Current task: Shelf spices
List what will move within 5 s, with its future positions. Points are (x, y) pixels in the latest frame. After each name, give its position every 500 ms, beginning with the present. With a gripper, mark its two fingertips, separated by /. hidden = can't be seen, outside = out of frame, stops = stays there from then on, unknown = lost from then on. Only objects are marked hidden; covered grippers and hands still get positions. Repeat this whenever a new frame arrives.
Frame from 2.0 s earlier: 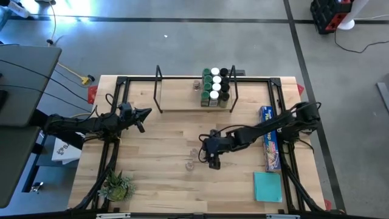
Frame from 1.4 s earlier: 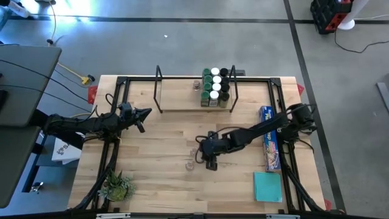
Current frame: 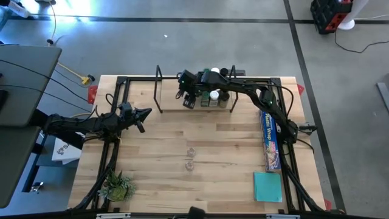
robot's left gripper: (150, 109)/(151, 109) (150, 109)/(151, 109) (150, 109)/(151, 109) (150, 109)/(151, 109) (150, 109)/(151, 109) (150, 109)/(151, 109) (150, 109)/(151, 109) (150, 109)/(151, 109) (142, 96)/(142, 96) (153, 107)/(153, 107) (180, 135)/(180, 138)
robot's right gripper: (187, 98)/(190, 91) (189, 97)/(191, 90) (181, 90)/(184, 83) (185, 98)/(186, 95) (188, 93)/(190, 91) (190, 92)/(191, 90) (187, 86)/(188, 83) (209, 89)/(210, 86) (227, 104)/(229, 101) stops

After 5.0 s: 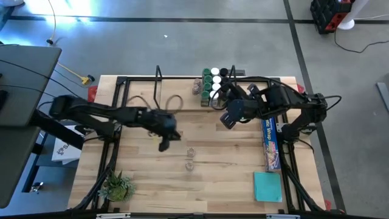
small clear spice jar: (191, 152) (191, 152) (189, 153) (188, 145) (191, 108) (191, 100) (192, 98) (193, 98) (194, 96) stops
robot's left gripper: (180, 135)/(180, 138) (195, 145)/(190, 156) (193, 148)/(189, 156) (187, 135)/(187, 142) (189, 105)/(191, 110) (190, 96)/(193, 102) (188, 92)/(192, 100) (191, 106)/(191, 108) (194, 103)/(194, 104) (194, 98)/(194, 98) (194, 100)/(194, 101)

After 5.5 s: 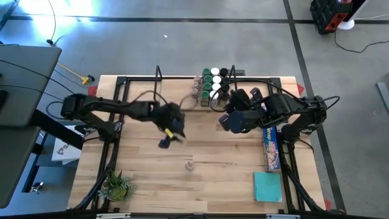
small clear spice jar: (190, 165) (190, 165) (190, 164) (190, 138) (192, 106) (194, 98) stops
robot's left gripper: (184, 137)/(182, 141) (192, 158)/(185, 168) (194, 161)/(189, 168) (190, 134)/(190, 141) (192, 97)/(194, 102) (194, 94)/(197, 102) (184, 93)/(188, 101) (159, 75)/(163, 85) (146, 80)/(150, 89) stops
robot's right gripper: (226, 104)/(229, 102) (225, 111)/(228, 108) (226, 120)/(228, 117) (225, 116)/(228, 113) (225, 110)/(228, 107) (225, 110)/(228, 107) (225, 110)/(228, 107) (243, 108)/(245, 105) (257, 107)/(257, 107) (257, 123)/(257, 123) (256, 126)/(256, 126)

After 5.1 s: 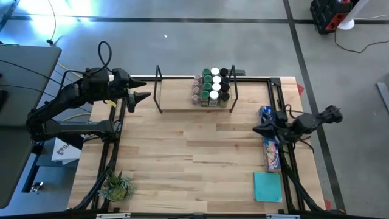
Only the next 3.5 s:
robot's left gripper: (145, 83)/(149, 91) (145, 83)/(149, 92) (144, 89)/(145, 99) (140, 100)/(141, 110) (149, 107)/(149, 117) (153, 112)/(153, 122) stops
robot's right gripper: (253, 129)/(253, 129) (246, 129)/(246, 129) (244, 125)/(244, 125) stops

